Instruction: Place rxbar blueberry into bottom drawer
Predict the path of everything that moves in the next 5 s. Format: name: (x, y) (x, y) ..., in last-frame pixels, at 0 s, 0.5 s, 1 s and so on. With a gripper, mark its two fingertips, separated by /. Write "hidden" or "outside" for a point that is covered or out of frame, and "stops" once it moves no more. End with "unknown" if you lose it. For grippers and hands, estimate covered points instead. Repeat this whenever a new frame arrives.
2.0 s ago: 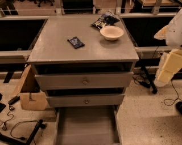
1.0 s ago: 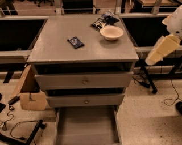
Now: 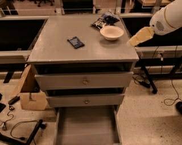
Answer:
robot gripper with yellow fingers: (129, 45)/(139, 34) (113, 41)/(123, 31) (93, 38)/(101, 29) (78, 37)/(87, 29) (72, 38)/(82, 30) (70, 38)/(80, 30) (68, 39)/(79, 31) (64, 41)/(76, 33) (65, 46)/(77, 37) (66, 47)/(78, 39) (68, 46)/(77, 40)

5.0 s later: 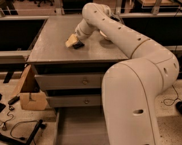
dark blue rxbar blueberry: (76, 43) (76, 43) (77, 42) (80, 39) (84, 36) (88, 34) (95, 32) (103, 40) (112, 59) (113, 86) (110, 101)
robot gripper with yellow fingers: (68, 46)/(77, 40) (68, 46)/(77, 40) (71, 44)/(79, 39) (75, 41)/(82, 37) (78, 38)/(85, 33) (83, 36)/(90, 31) (89, 35)/(96, 29) (97, 42)/(105, 36) (106, 62)/(114, 55) (108, 88)/(115, 83) (106, 102)/(113, 99)

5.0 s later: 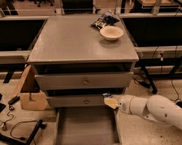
dark blue rxbar blueberry: (110, 101) (109, 106) (108, 107) (105, 115) (103, 120) (102, 123) (100, 127) (100, 127) (99, 129) stops
robot gripper with yellow fingers: (106, 102)/(113, 99) (105, 106)/(112, 103) (104, 107)/(111, 105) (101, 115)/(108, 112) (99, 121)/(105, 118) (98, 123)/(104, 121) (97, 127)/(103, 125) (97, 127)/(103, 125) (95, 127)/(103, 125) (94, 128)/(103, 125) (91, 129)/(102, 125)

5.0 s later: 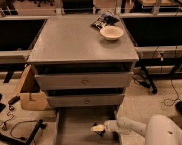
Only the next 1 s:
robot gripper with yellow fingers: (91, 129)/(102, 125) (91, 129)/(101, 124) (95, 128)/(105, 123)

